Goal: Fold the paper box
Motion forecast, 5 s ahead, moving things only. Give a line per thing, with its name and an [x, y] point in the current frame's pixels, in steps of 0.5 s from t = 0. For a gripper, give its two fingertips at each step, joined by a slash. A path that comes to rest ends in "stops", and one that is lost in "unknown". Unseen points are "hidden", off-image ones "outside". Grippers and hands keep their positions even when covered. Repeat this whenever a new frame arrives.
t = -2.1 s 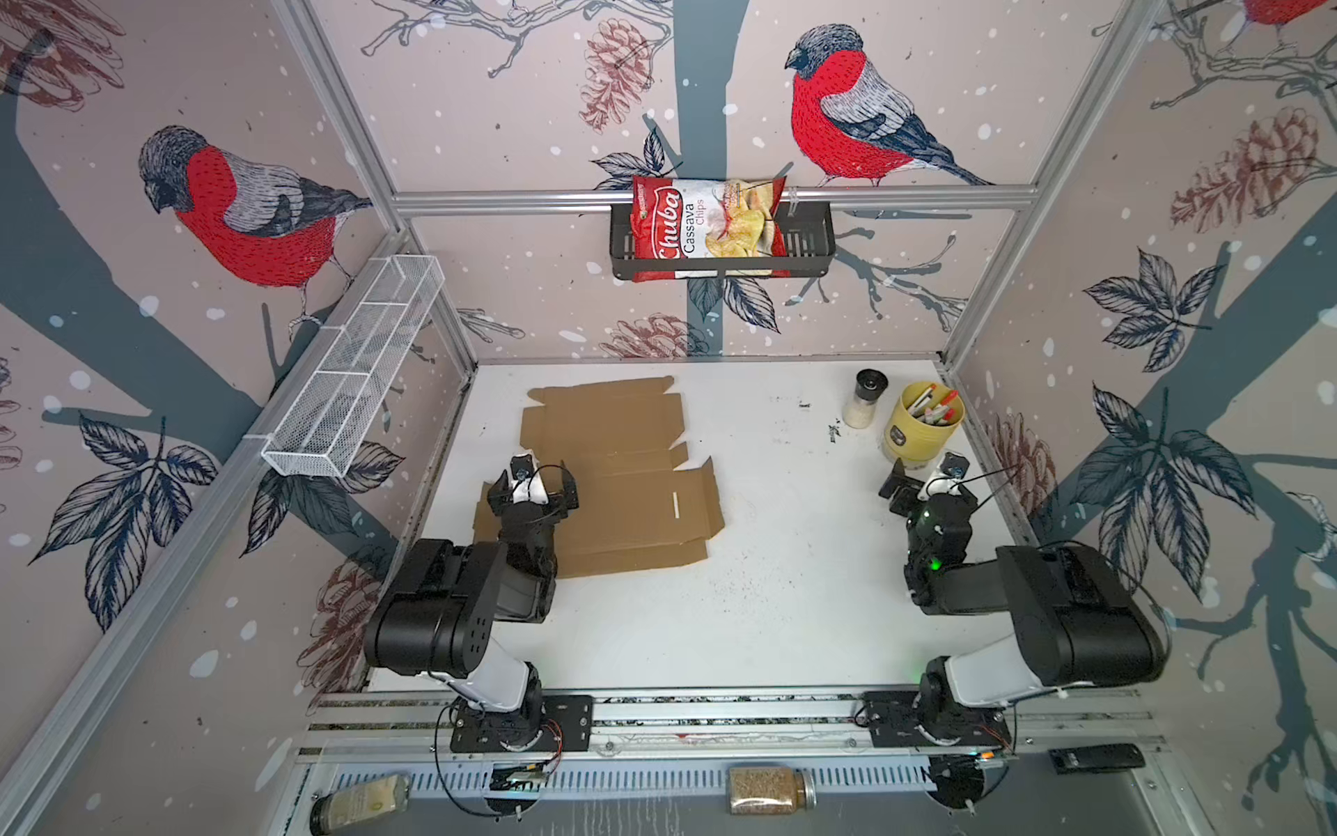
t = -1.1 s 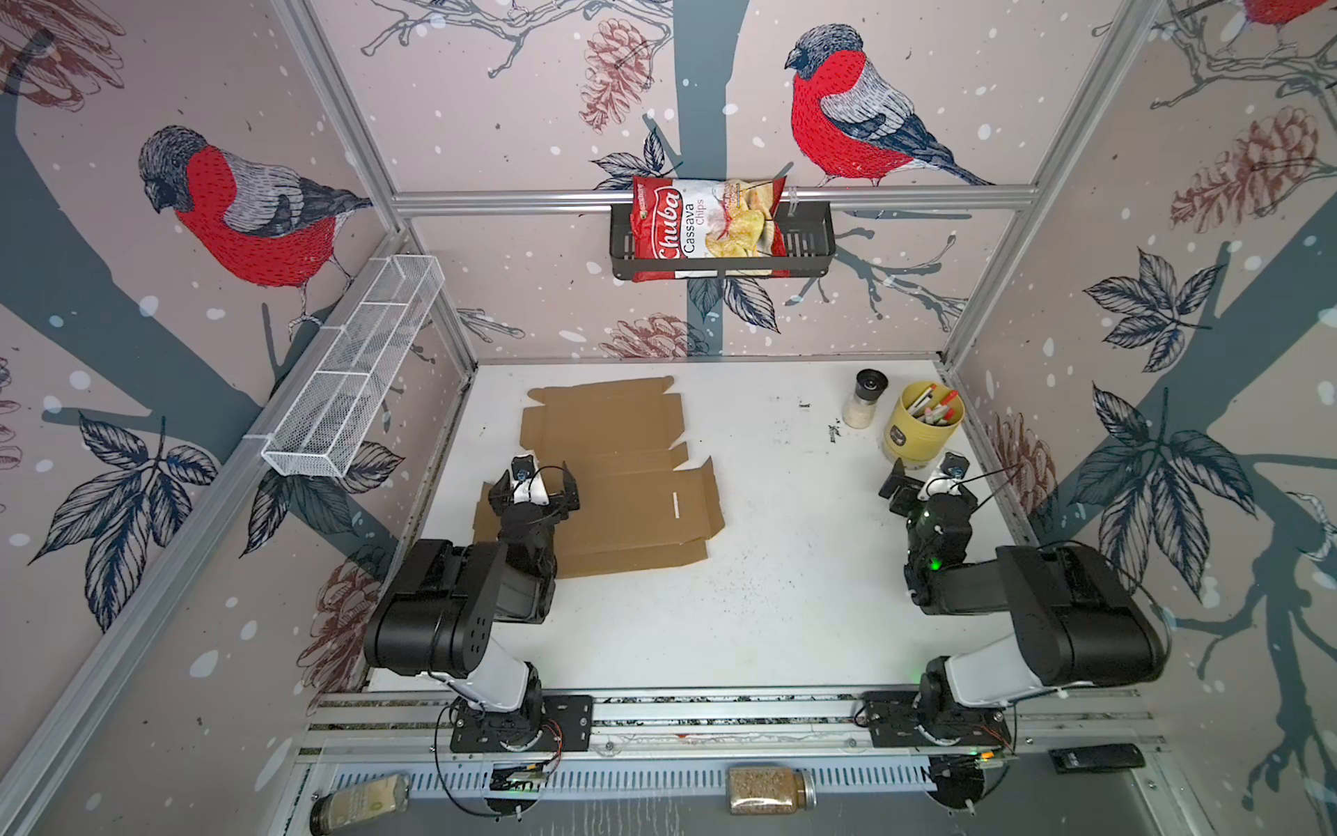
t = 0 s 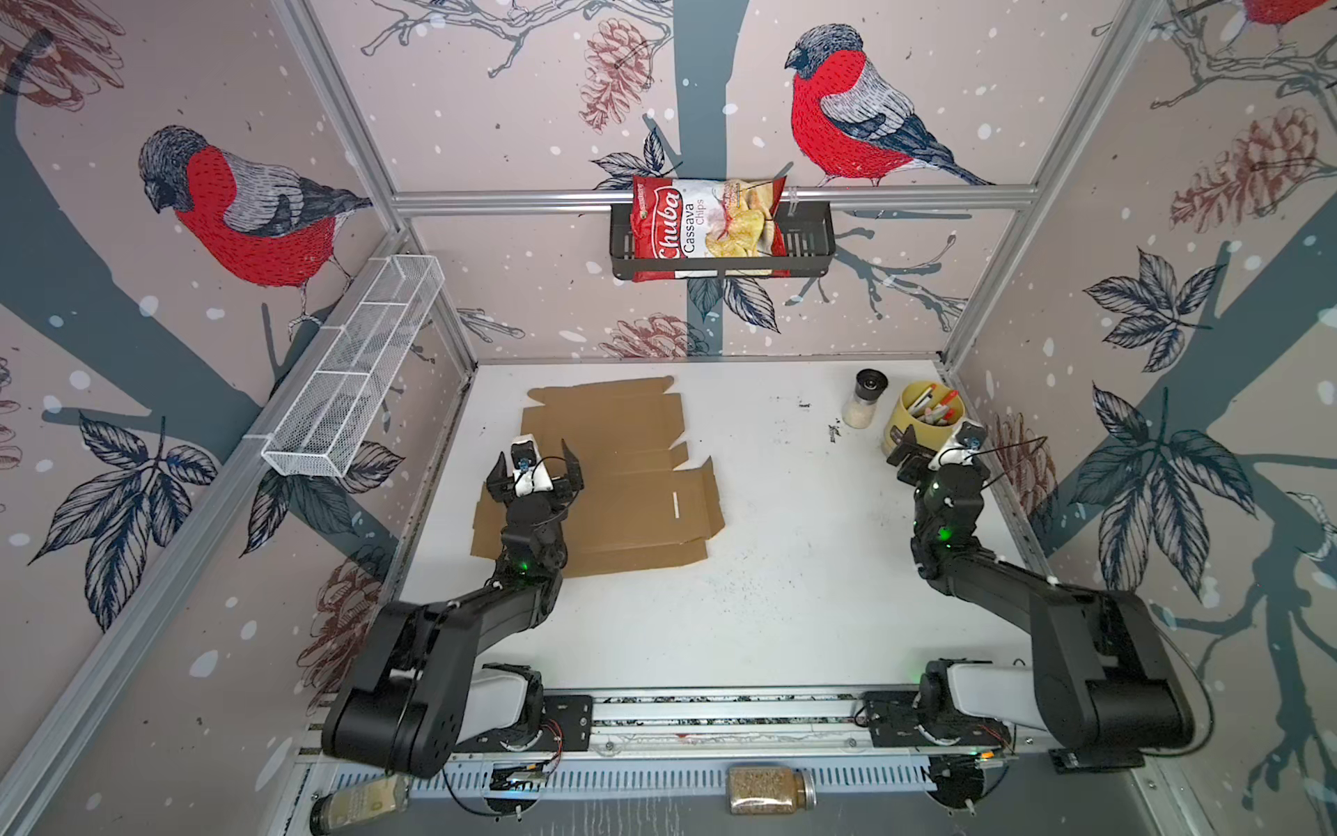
brown cardboard box blank: [604, 481] [604, 481] [604, 481] [604, 481] [629, 483] [680, 481] [683, 481] [670, 484] [659, 510] stops
robot's left gripper: [505, 454]/[560, 443] [492, 441]/[536, 414] [595, 460]/[639, 450] [599, 468]/[645, 460] [594, 466]/[640, 458] [595, 462]/[641, 454] [653, 515]/[671, 513] [655, 561]/[661, 560] [710, 586]/[719, 586] [681, 501]/[694, 499] [617, 528]/[631, 523]
robot's right gripper: [910, 430]/[963, 450] [872, 420]/[900, 443] [736, 477]/[761, 484] [705, 492]/[724, 492] [734, 490]/[735, 490] [785, 480]/[808, 479] [761, 531]/[774, 532] [767, 529]/[778, 531] [767, 471]/[779, 474] [753, 494]/[770, 497] [738, 529]/[754, 533]

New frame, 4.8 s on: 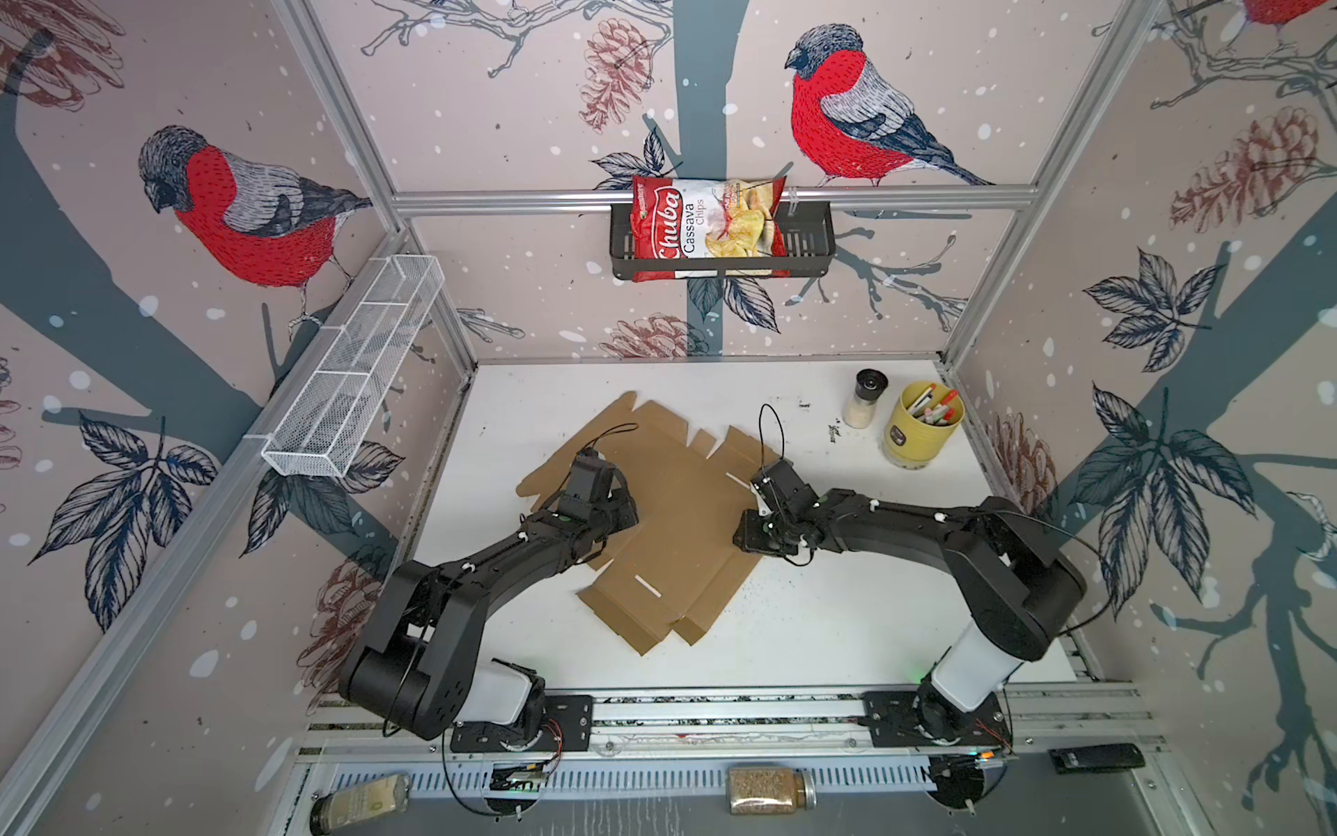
brown cardboard box blank: [658, 512] [671, 518] [686, 520] [689, 520] [691, 519] [690, 516] [687, 514] [710, 508] [710, 508] [692, 511] [687, 517]
robot's left gripper: [622, 507]/[635, 502] [657, 555]/[670, 551] [701, 522]/[725, 520] [654, 511]/[674, 507] [658, 528]/[674, 525] [663, 534]/[677, 531] [642, 520]/[675, 519] [612, 464]/[644, 460] [628, 515]/[649, 511] [671, 582]/[689, 582] [630, 530]/[650, 526]
robot's right gripper: [734, 539]/[750, 542] [751, 486]/[765, 492] [778, 463]/[798, 471] [783, 518]/[803, 530] [774, 500]/[790, 510] [780, 503]/[785, 505] [768, 478]/[770, 478] [772, 449]/[773, 448] [749, 436]/[750, 435] [719, 421]/[720, 419] [719, 456]/[719, 454]

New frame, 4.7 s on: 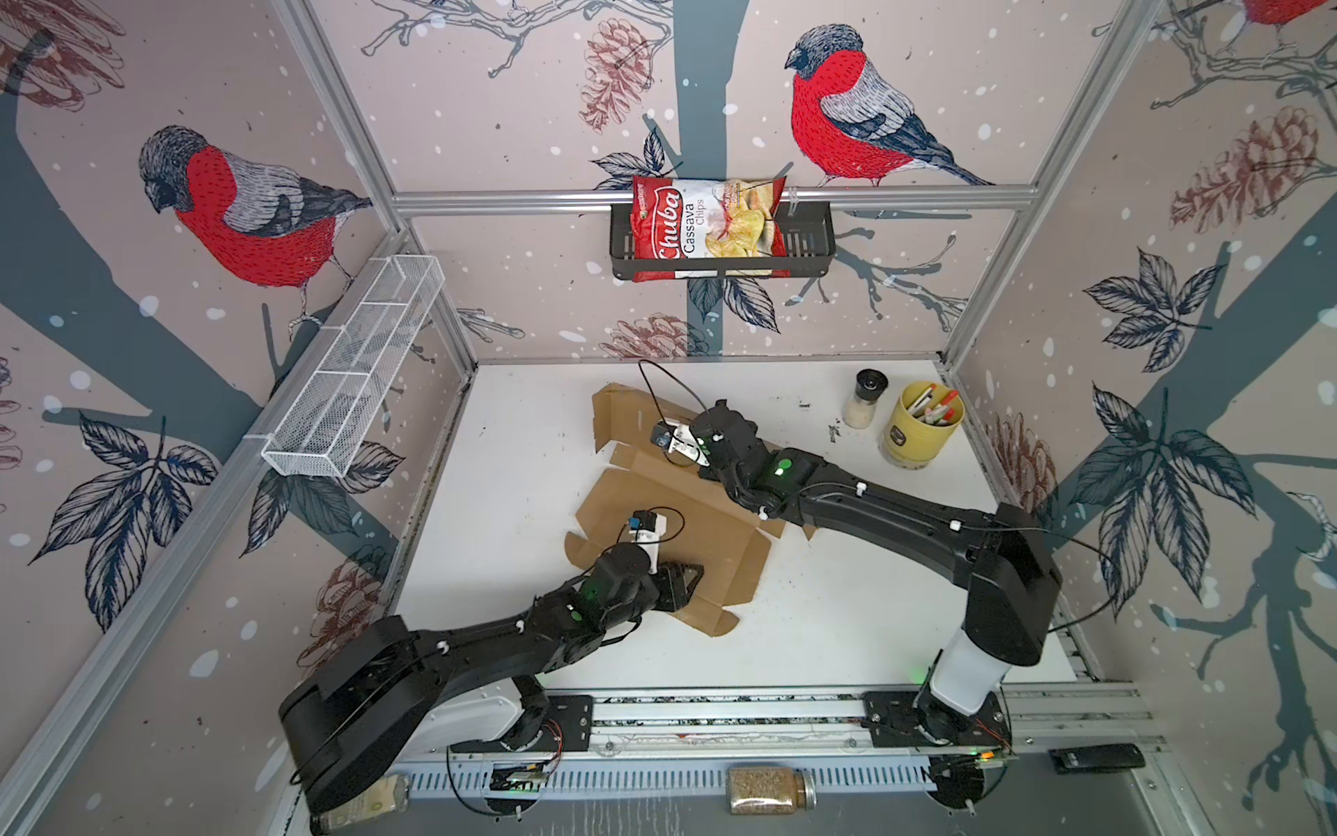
robot's left gripper: [682, 570]/[701, 571] [588, 529]/[608, 520] [575, 475]/[604, 462] [620, 418]/[650, 406] [646, 433]/[673, 425] [646, 433]/[670, 426] [600, 483]/[631, 464] [619, 484]/[639, 468] [630, 490]/[646, 476] [642, 483]/[656, 473] [649, 481]/[664, 472]
robot's right gripper: [713, 427]/[714, 425] [721, 462]/[721, 461] stops

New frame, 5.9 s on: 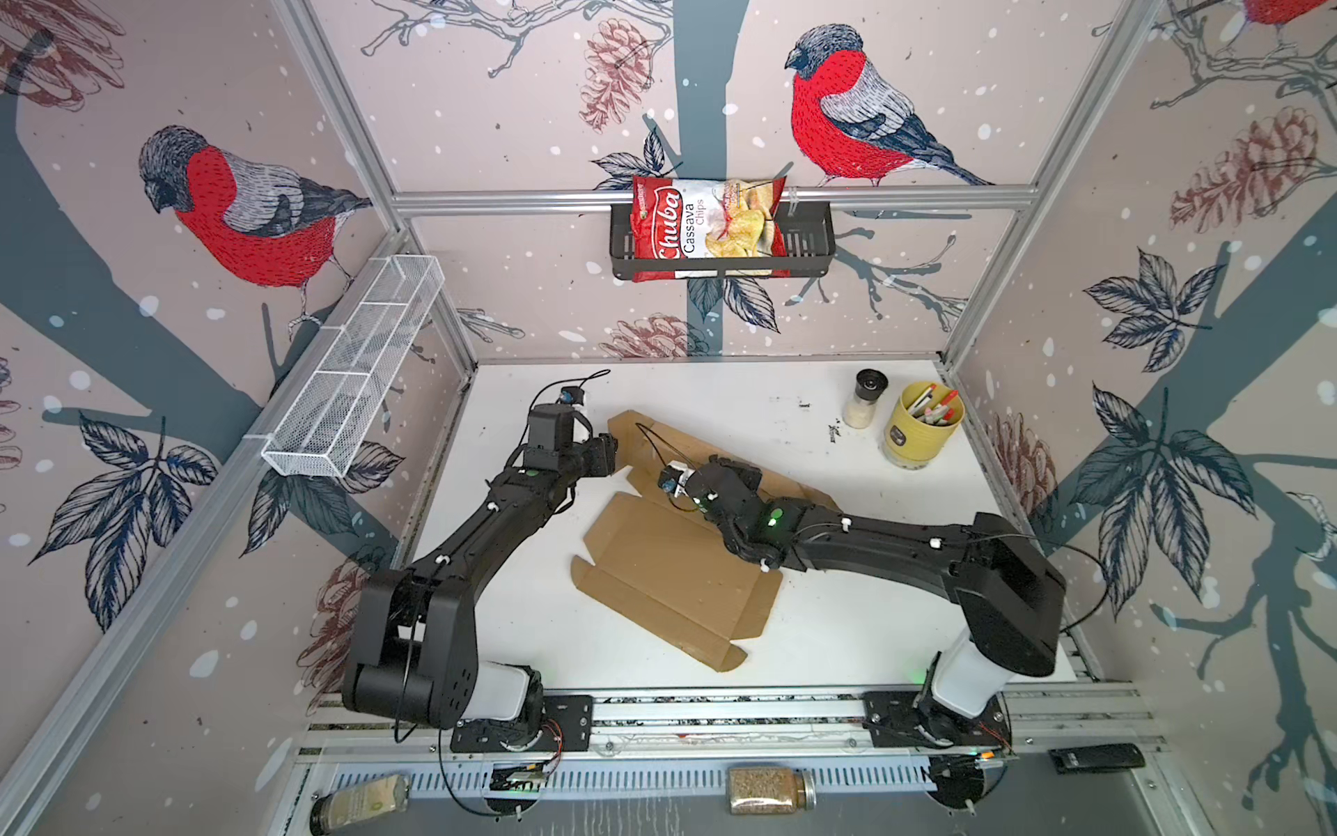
robot's left gripper: [588, 442]/[616, 442] [606, 436]/[622, 438] [606, 426]/[623, 429] [612, 419]/[626, 422] [617, 428]/[618, 428] [615, 446]/[616, 446] [619, 459]/[620, 459] [630, 468]/[631, 468] [624, 475]/[629, 475] [592, 445]/[619, 445] [588, 411]/[612, 409]

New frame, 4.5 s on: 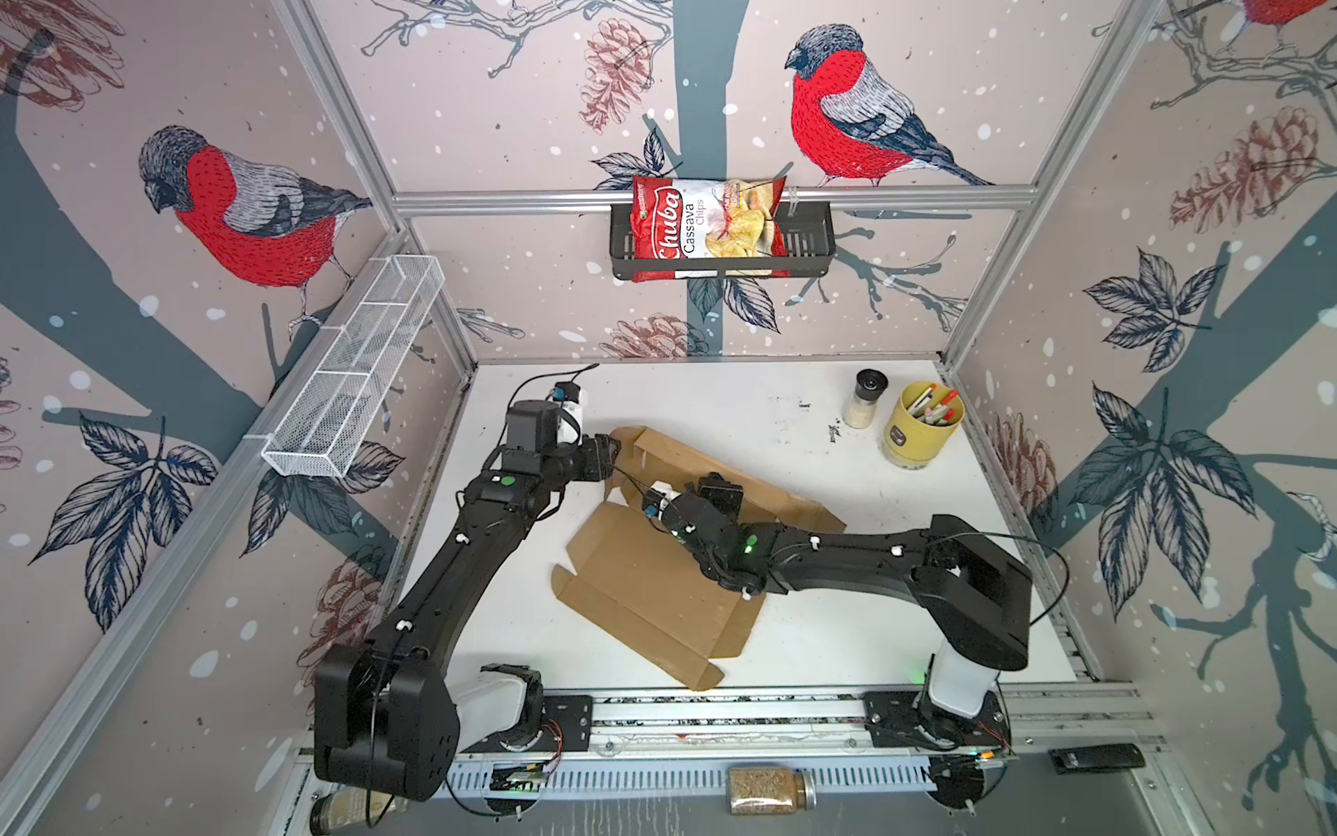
robot's left gripper: [592, 445]/[619, 445] [589, 411]/[612, 409] [607, 460]/[628, 458] [612, 474]/[638, 475] [603, 486]/[630, 486] [617, 478]/[643, 476] [619, 473]/[643, 475] [610, 456]/[638, 463] [605, 448]/[635, 456] [550, 408]/[585, 408] [552, 440]/[579, 432]

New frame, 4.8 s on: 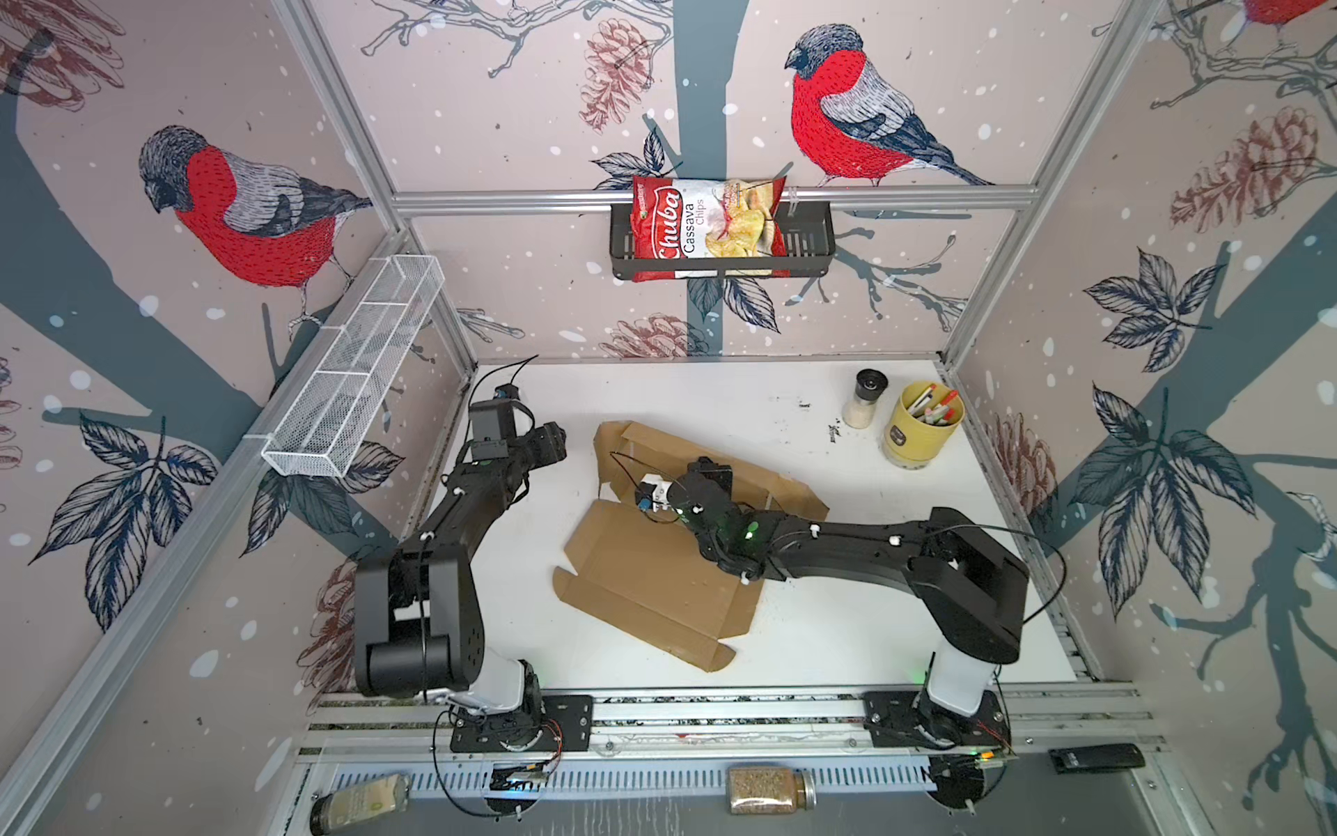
robot's left gripper: [532, 441]/[562, 432] [584, 447]/[607, 441] [587, 470]/[614, 466] [549, 452]/[577, 444] [578, 452]/[603, 447] [598, 462]/[622, 460] [601, 455]/[625, 455] [611, 447]/[632, 449] [621, 445]/[636, 447] [625, 448]/[633, 449] [621, 450]/[623, 451]

